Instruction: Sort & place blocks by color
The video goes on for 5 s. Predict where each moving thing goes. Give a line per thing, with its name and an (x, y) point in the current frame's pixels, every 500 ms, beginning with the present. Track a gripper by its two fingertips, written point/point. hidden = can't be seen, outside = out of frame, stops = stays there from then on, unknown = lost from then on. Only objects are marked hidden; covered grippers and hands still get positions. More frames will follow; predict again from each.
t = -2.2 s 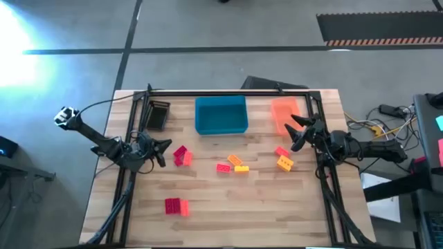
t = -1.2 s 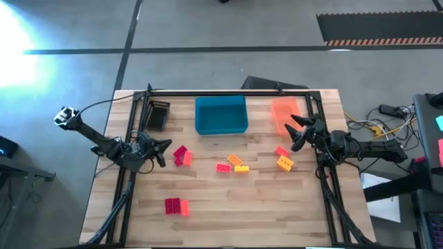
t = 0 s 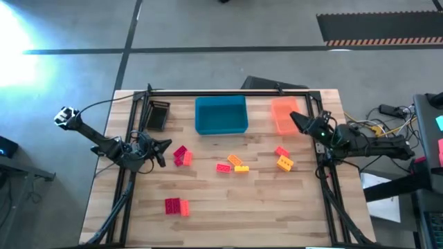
robot's left gripper: (172, 142)/(172, 142) (174, 140)/(174, 140) (171, 131)/(171, 131) (175, 126)/(175, 126) (211, 136)/(211, 136) (196, 163)/(196, 163) (186, 158)/(186, 158) (186, 158)/(189, 158) (183, 158)/(191, 160) (184, 159)/(191, 160) (188, 159)/(193, 160)
robot's right gripper: (286, 115)/(285, 116) (281, 105)/(284, 105) (282, 103)/(286, 102) (281, 103)/(286, 102) (282, 103)/(287, 101) stops

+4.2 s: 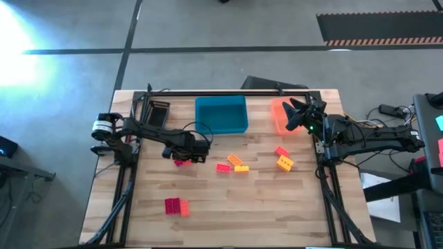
coral toy brick: (188, 158) (190, 158) (192, 157) hidden (210, 112) (211, 115) stops
robot's left gripper: (183, 159)/(191, 160) (185, 159)/(190, 160) (194, 155)/(199, 158) (206, 120)/(209, 124) (208, 112)/(210, 117) (209, 112)/(211, 118) (209, 104)/(213, 111) (227, 116)/(231, 124) (219, 122)/(222, 127) stops
robot's right gripper: (283, 103)/(289, 99) (283, 103)/(289, 99) (283, 103)/(289, 99) (285, 100)/(291, 97) (290, 95)/(295, 92) (289, 95)/(294, 93) (287, 96)/(292, 94) (271, 109)/(274, 108) (275, 143)/(283, 143) (288, 160)/(298, 157) (284, 161)/(293, 157)

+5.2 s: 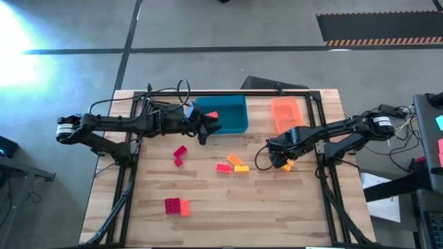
yellow toy brick: (287, 161) (286, 162) (285, 162) (273, 151) (253, 131) (237, 117) (228, 113) stops
robot's left gripper: (218, 120)/(221, 126) (218, 119)/(221, 125) (218, 119)/(221, 125) (220, 118)/(223, 123) (216, 108)/(216, 114) (195, 98)/(193, 104) (193, 98)/(190, 104) (195, 99)/(192, 105) (201, 126)/(202, 130) (185, 153)/(192, 156) (181, 151)/(187, 157)
robot's right gripper: (283, 162)/(291, 157) (280, 165)/(288, 160) (282, 165)/(285, 163) (271, 156)/(274, 155) (245, 124)/(248, 123) (232, 112)/(235, 111) (226, 112)/(229, 111) (225, 111)/(231, 109) (234, 103)/(240, 99) (249, 88)/(255, 83) (249, 87)/(255, 83)

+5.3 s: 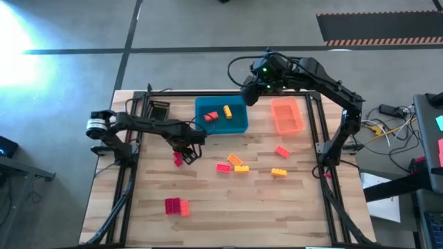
long magenta toy brick: (180, 151) (180, 151) (180, 151) hidden (206, 134) (209, 131) (209, 126) (209, 120) stops
robot's left gripper: (178, 147)/(184, 154) (177, 149)/(182, 155) (179, 150)/(184, 155) (181, 149)/(185, 152) (202, 135)/(205, 139) (210, 128)/(211, 133) (211, 124)/(211, 130) (208, 115)/(209, 120) stops
robot's right gripper: (247, 90)/(253, 85) (247, 90)/(253, 85) (247, 90)/(253, 85) (247, 90)/(253, 85) (234, 97)/(237, 90) (213, 120)/(213, 111) (213, 122)/(212, 110) (223, 123)/(221, 110) (214, 127)/(214, 116) (214, 124)/(214, 118) (216, 126)/(215, 119)

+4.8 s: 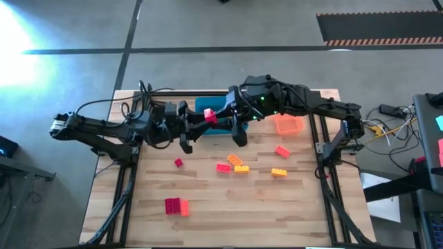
long magenta toy brick: (211, 118) (211, 118) (228, 107) (230, 114) (232, 117) (232, 115) (231, 115) hidden (233, 119) stops
yellow toy brick: hidden hidden (228, 112) (223, 110) (219, 108) stops
robot's left gripper: (212, 114)/(213, 121) (211, 111)/(213, 123) (198, 111)/(201, 122) (197, 110)/(202, 120) (197, 110)/(202, 121) (193, 122)/(200, 130) (192, 128)/(200, 134) (183, 145)/(192, 153) (176, 158)/(184, 167) (172, 161)/(179, 170) (176, 164)/(179, 168)
robot's right gripper: (215, 125)/(215, 119) (216, 125)/(215, 118) (231, 114)/(232, 108) (235, 120)/(237, 116) (235, 123)/(237, 118) (234, 120)/(236, 114) (233, 120)/(235, 113) (233, 114)/(237, 106) (235, 99)/(240, 91) stops

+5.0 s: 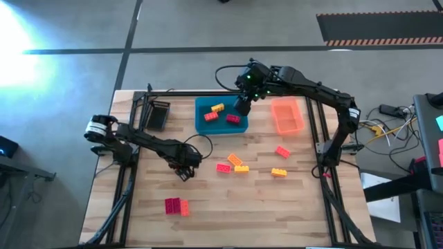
small magenta toy brick: hidden hidden hidden (206, 131) (205, 122) (213, 124) (213, 124) (214, 124) (226, 107) (240, 122) hidden
robot's left gripper: (176, 164)/(179, 168) (180, 164)/(183, 168) (194, 148)/(198, 151) (208, 134)/(209, 137) (210, 127)/(209, 128) (219, 129)/(217, 130) (219, 129)/(217, 130) (218, 127)/(216, 132) (200, 122)/(203, 127) (191, 132)/(198, 138) (185, 135)/(193, 143)
robot's right gripper: (236, 102)/(241, 93) (237, 101)/(242, 92) (229, 106)/(232, 95) (220, 133)/(217, 119) (215, 129)/(212, 114) (213, 131)/(210, 117) (213, 128)/(211, 121) (214, 128)/(213, 121) (224, 112)/(224, 106) (240, 135)/(242, 131) (251, 146)/(255, 144)

